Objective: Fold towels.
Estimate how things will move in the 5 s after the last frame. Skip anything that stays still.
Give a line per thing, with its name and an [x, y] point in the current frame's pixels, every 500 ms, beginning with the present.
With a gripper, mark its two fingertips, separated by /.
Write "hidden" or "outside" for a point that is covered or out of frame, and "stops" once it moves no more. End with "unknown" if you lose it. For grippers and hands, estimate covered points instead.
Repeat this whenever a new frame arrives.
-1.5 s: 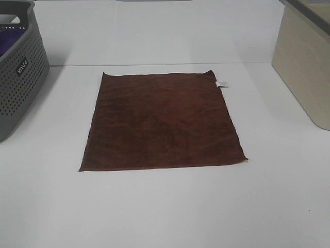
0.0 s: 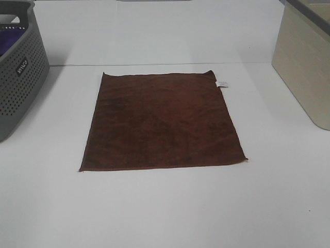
left gripper: outside outside outside outside outside outside outside outside [47, 134]/[9, 153] [75, 135]/[46, 156] [103, 136]/[81, 158]
right gripper: outside outside outside outside outside outside outside outside [279, 129]/[319, 139] [262, 135]/[293, 149] [245, 139]/[268, 157]

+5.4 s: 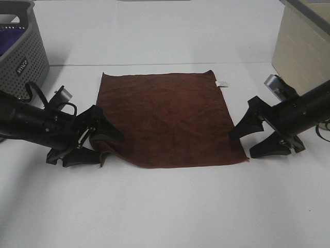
brown towel: [164, 120] [162, 118] [161, 126] [163, 138] [163, 125] [163, 113] [162, 110] stops
left gripper: [123, 138]/[101, 159] [114, 152]/[105, 159] [108, 169]/[104, 175] [98, 181]/[92, 186] [106, 136]/[100, 140] [113, 100]/[108, 103] [116, 92]/[109, 96] [124, 92]/[108, 99] [125, 91]/[98, 97] [108, 94]/[77, 101] [114, 95]/[87, 109]
right gripper: [230, 136]/[251, 154] [216, 146]/[225, 152] [224, 158]/[230, 164] [232, 174]/[240, 180] [225, 126]/[232, 131] [217, 90]/[223, 93] [212, 87]/[220, 91] [210, 88]/[229, 96] [208, 91]/[234, 103] [210, 100]/[236, 112] [211, 102]/[238, 115]

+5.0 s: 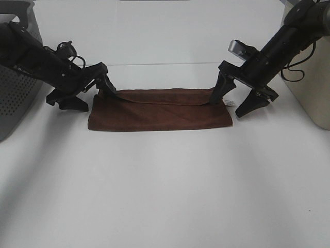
brown towel: [160, 110] [149, 106] [138, 103] [150, 101] [165, 102] [167, 105] [167, 105] [167, 105] [171, 105] [188, 103] [190, 103]
left gripper: [114, 95]/[87, 109] [108, 85]/[90, 95] [101, 76]/[94, 81] [133, 67]/[129, 70] [175, 71]/[171, 74] [192, 71]/[178, 81] [169, 67]/[149, 80] [140, 71]/[119, 80] [135, 77]/[113, 84] [135, 77]/[113, 84] [126, 51]/[102, 57]
right gripper: [211, 102]/[238, 115] [214, 98]/[241, 110] [217, 94]/[245, 104] [218, 92]/[246, 102] [218, 92]/[246, 102] [215, 88]/[242, 101] [187, 73]/[211, 90] [160, 73]/[182, 90] [161, 92]/[184, 106] [188, 80]/[209, 96] [201, 64]/[228, 74]

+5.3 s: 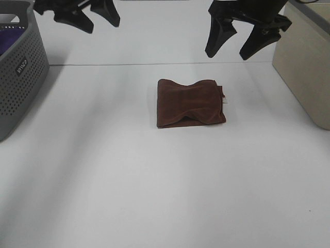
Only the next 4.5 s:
right gripper: [209, 55]/[243, 58] [256, 75]/[298, 72] outside outside outside outside outside outside outside outside

